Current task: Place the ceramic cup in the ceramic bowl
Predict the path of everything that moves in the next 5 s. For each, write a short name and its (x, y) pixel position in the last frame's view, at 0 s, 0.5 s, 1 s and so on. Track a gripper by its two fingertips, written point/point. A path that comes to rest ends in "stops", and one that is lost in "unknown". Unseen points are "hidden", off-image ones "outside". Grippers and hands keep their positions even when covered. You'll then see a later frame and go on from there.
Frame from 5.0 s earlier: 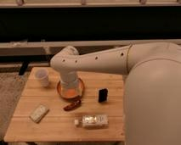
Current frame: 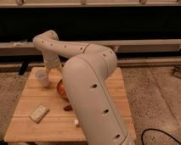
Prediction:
robot's right gripper: (47, 77)/(63, 74) (49, 77)/(64, 74) (48, 77)/(63, 74) (47, 78)/(61, 75) (50, 78)/(57, 77) (53, 77)/(55, 77) (54, 76)/(57, 75) (52, 76)/(55, 75) (44, 76)/(58, 72) (35, 72)/(53, 66) (34, 74)/(52, 67)

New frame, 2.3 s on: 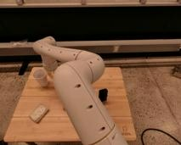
white cup: (41, 78) (41, 78) (41, 78) (41, 78) (41, 78) (41, 78) (41, 78) (41, 78) (43, 78) (43, 79) (47, 78)
robot's right gripper: (52, 78)/(54, 78) (56, 76)/(58, 76) (53, 76)/(56, 75) (48, 77)/(57, 75) (37, 73)/(55, 67) (34, 73)/(52, 66) (36, 76)/(53, 69) (40, 77)/(56, 71) (47, 78)/(53, 75) (49, 77)/(50, 77) (53, 76)/(54, 76)

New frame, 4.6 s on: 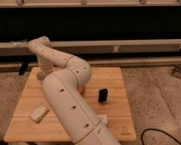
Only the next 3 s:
white cup: (43, 79) (48, 78) (54, 78) (59, 77) (62, 79) (63, 79) (64, 83)
robot's right gripper: (49, 77)/(50, 77) (54, 76)/(56, 75) (57, 75)/(58, 74) (66, 76)/(67, 75) (68, 78)/(72, 77) (62, 80)/(76, 77) (58, 80)/(79, 75)

